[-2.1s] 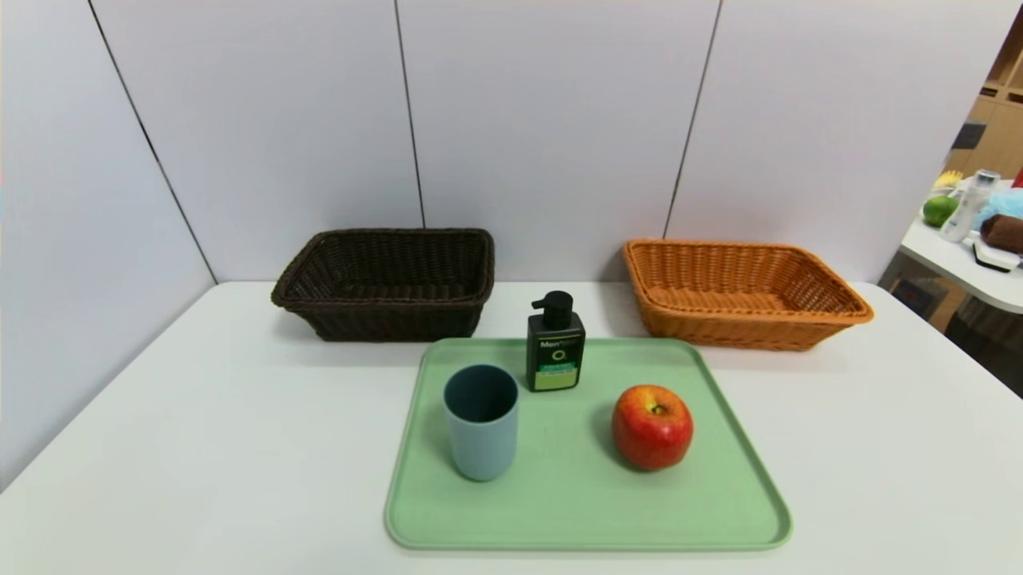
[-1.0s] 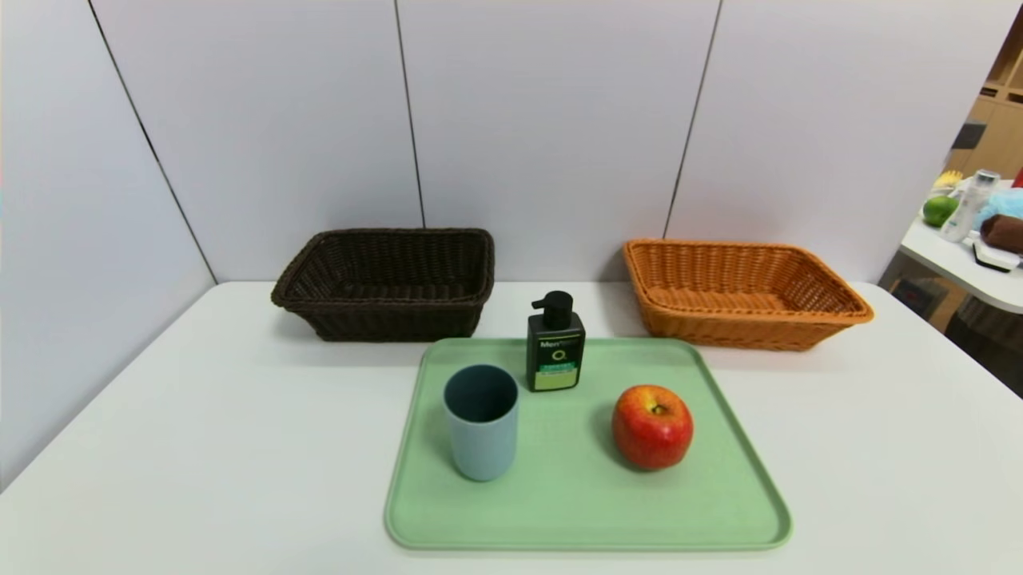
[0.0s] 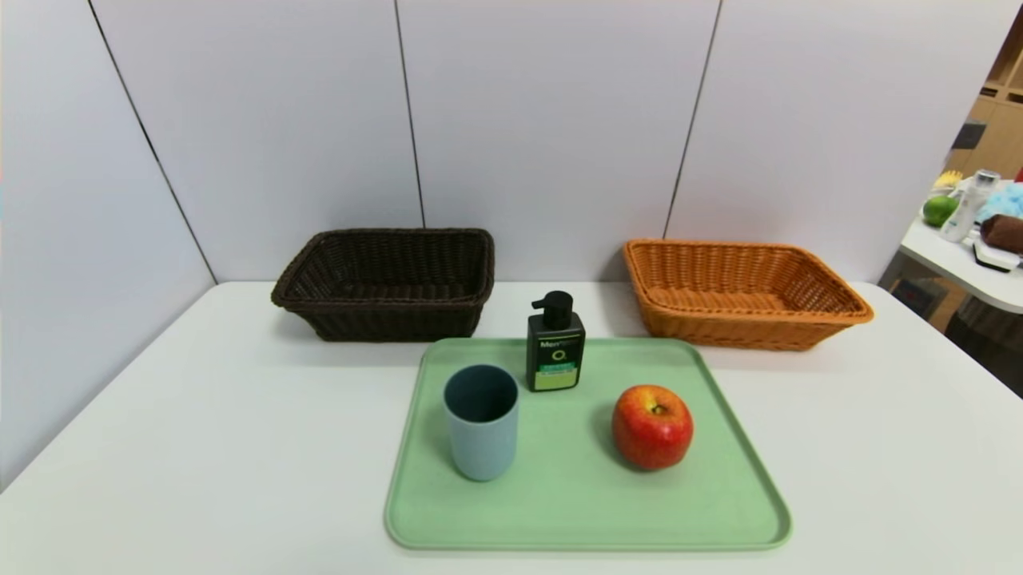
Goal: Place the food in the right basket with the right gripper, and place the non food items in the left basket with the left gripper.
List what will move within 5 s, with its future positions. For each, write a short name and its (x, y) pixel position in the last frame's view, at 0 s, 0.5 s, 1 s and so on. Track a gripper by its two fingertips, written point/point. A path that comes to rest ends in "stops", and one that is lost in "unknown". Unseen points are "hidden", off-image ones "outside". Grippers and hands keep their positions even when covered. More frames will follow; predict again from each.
left gripper: outside outside outside (0, 390)/(29, 389) (71, 306)/(171, 310) (182, 337)/(282, 348) (224, 357)/(320, 371) (236, 368)/(330, 384) (236, 374)/(331, 390) stops
right gripper: outside outside outside outside (965, 363)/(1021, 332) (840, 387)/(911, 351) (738, 422)/(814, 378) (671, 458)/(744, 406) (638, 456)/(711, 407) (614, 446)/(686, 400) (606, 446)/(678, 401)

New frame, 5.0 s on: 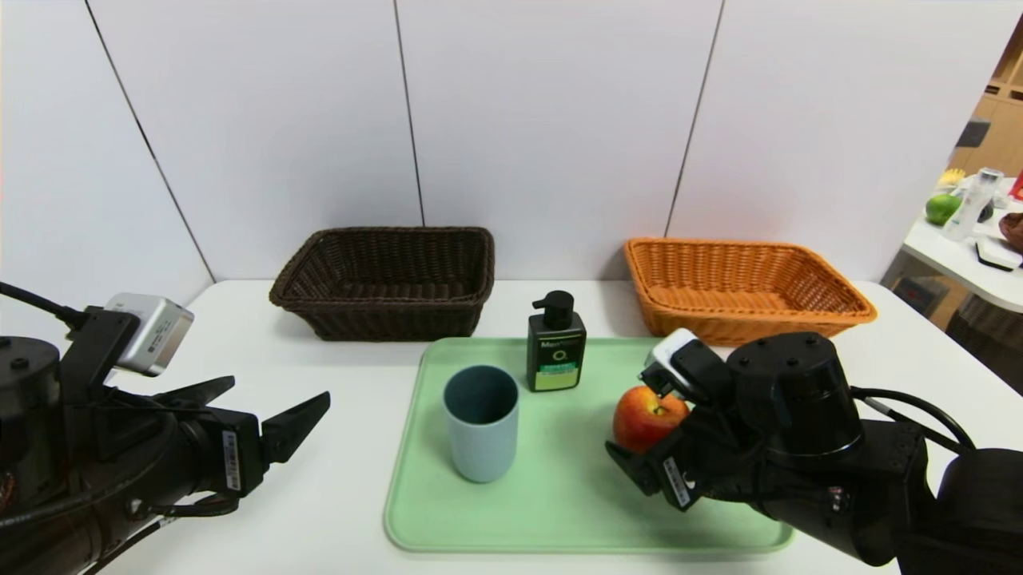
red apple: (652, 426) (652, 426) (652, 426) (657, 429) (670, 436) (684, 441) (692, 444) stops
left gripper: (233, 380)/(329, 398) (233, 385)/(329, 401) (233, 383)/(329, 400) (233, 383)/(329, 399) (232, 381)/(328, 397) (231, 381)/(327, 397) (229, 385)/(324, 401) (225, 389)/(321, 406) (222, 394)/(318, 411) stops
right gripper: (606, 446)/(678, 401) (604, 444)/(676, 399) (602, 441)/(675, 398) (607, 427)/(669, 393) (621, 410)/(663, 391) (632, 399)/(658, 386) (638, 358)/(652, 353) (654, 374)/(684, 357) (669, 390)/(715, 361) (689, 408)/(750, 365) (758, 443)/(835, 375)

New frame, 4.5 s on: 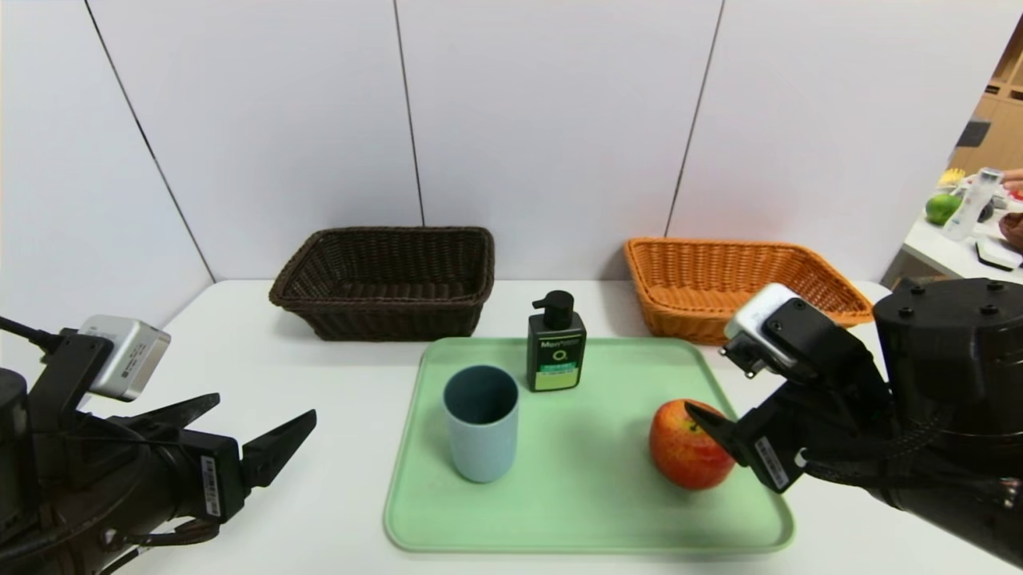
left gripper: (219, 398)/(315, 415) (218, 399)/(314, 417) (217, 402)/(313, 422) (211, 413)/(307, 434) (201, 428)/(298, 453) (198, 434)/(296, 462) (195, 437)/(292, 466) (192, 440)/(288, 468) (190, 442)/(287, 469) (188, 444)/(286, 472) (187, 449)/(284, 478)
right gripper: (684, 406)/(745, 364) (753, 441)/(830, 374) (808, 473)/(897, 392) (832, 526)/(916, 440) (831, 573)/(904, 488) (791, 566)/(860, 476) (743, 542)/(810, 453) (711, 512)/(778, 434) (688, 493)/(756, 422) (666, 484)/(733, 420) (651, 470)/(714, 414)

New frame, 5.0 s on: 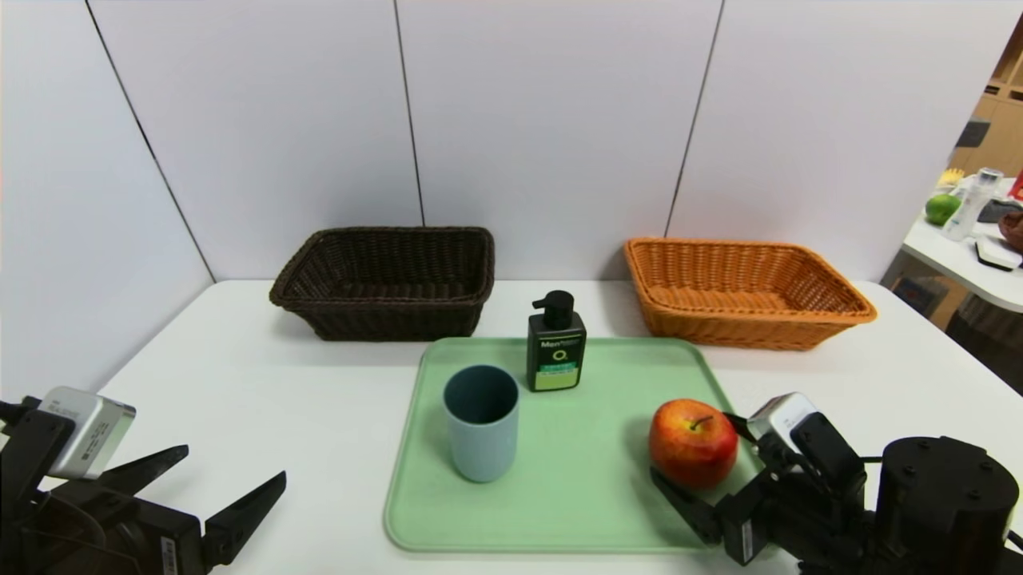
red apple: (692, 444) (697, 442) (702, 439) (706, 424) (718, 366) (739, 310) (778, 235) (780, 201) (767, 200) (755, 223) (739, 262)
right gripper: (651, 470)/(714, 414) (655, 462)/(717, 414) (659, 455)/(719, 415) (661, 440)/(722, 400) (668, 383)/(734, 343) (688, 329)/(754, 291) (723, 252)/(791, 217) (729, 218)/(794, 187) (723, 214)/(782, 188) (717, 237)/(770, 212) (706, 271)/(757, 249)

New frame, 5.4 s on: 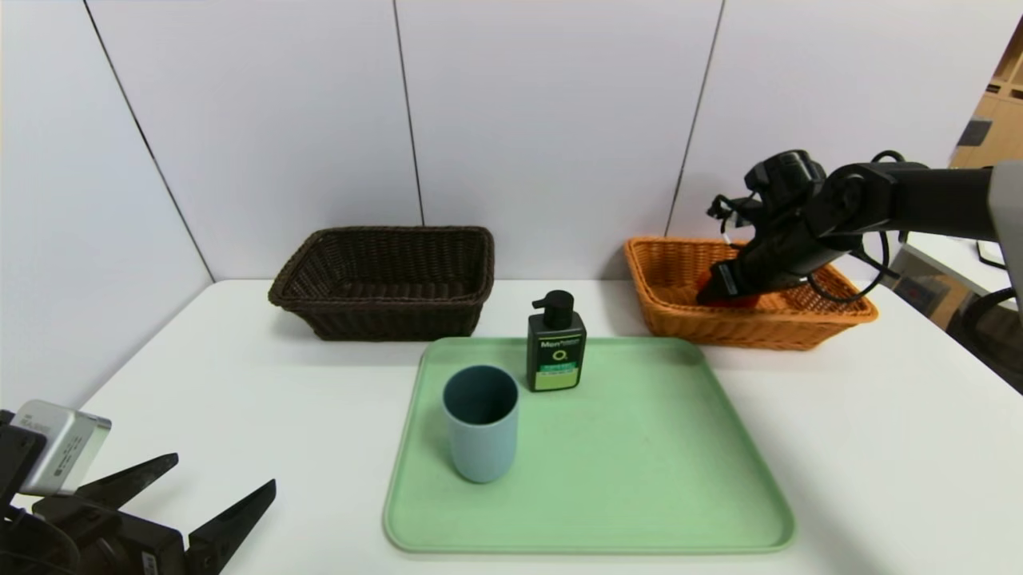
left gripper: (177, 457)/(273, 486) (176, 465)/(273, 492) (176, 463)/(273, 490) (176, 463)/(273, 490) (176, 462)/(273, 489) (178, 458)/(274, 486) (184, 455)/(280, 486) (203, 443)/(298, 475) (247, 400)/(338, 431) (281, 351)/(376, 379) (336, 354)/(431, 387)
right gripper: (697, 299)/(746, 278) (692, 287)/(742, 270) (691, 287)/(744, 269) (696, 270)/(752, 251) (731, 228)/(790, 211) (809, 238)/(881, 214) (885, 370)/(970, 325) (892, 459)/(969, 402) (875, 477)/(948, 415) (865, 494)/(934, 427) (859, 501)/(927, 431)

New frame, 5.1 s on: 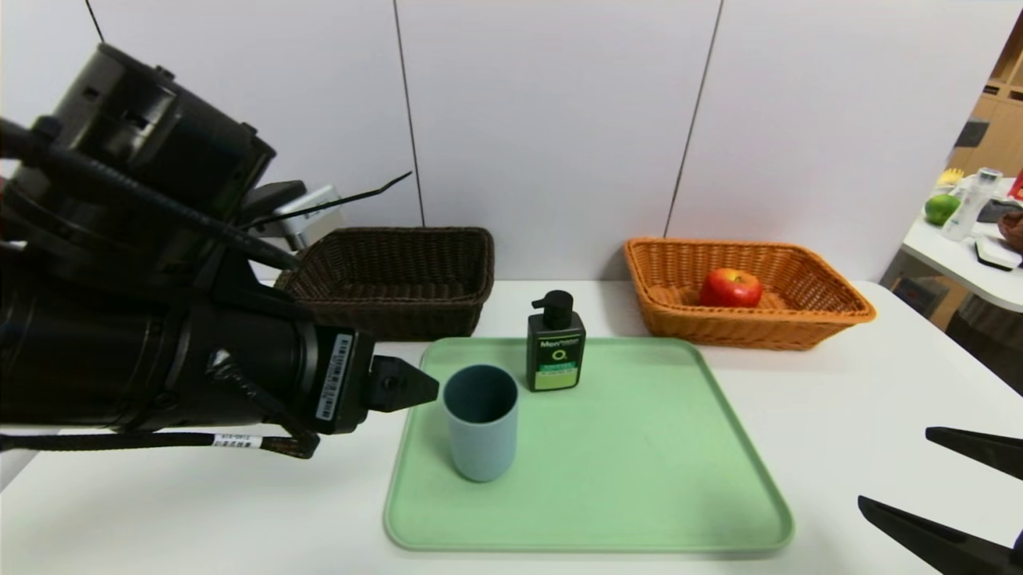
blue cup: (481, 422) (481, 422) (481, 422) (481, 422) (481, 422) (481, 422) (480, 416) (476, 393) (471, 370) (453, 318) (408, 208)
left gripper: (344, 355)/(438, 388) (367, 358)/(460, 388) (390, 361)/(481, 388) (413, 367)/(498, 390) (430, 381)/(492, 397) (448, 395)/(487, 405) (461, 401)/(482, 406) (462, 383)/(479, 388) (463, 365)/(475, 370) (449, 316)/(458, 321) (404, 205)/(413, 210)
right gripper: (858, 502)/(926, 431) (861, 506)/(928, 435) (864, 511)/(930, 438) (865, 513)/(931, 440) (859, 506)/(925, 434) (852, 500)/(919, 428) (846, 495)/(913, 423) (841, 494)/(907, 423) (836, 493)/(902, 422) (829, 490)/(895, 420) (819, 485)/(884, 415)

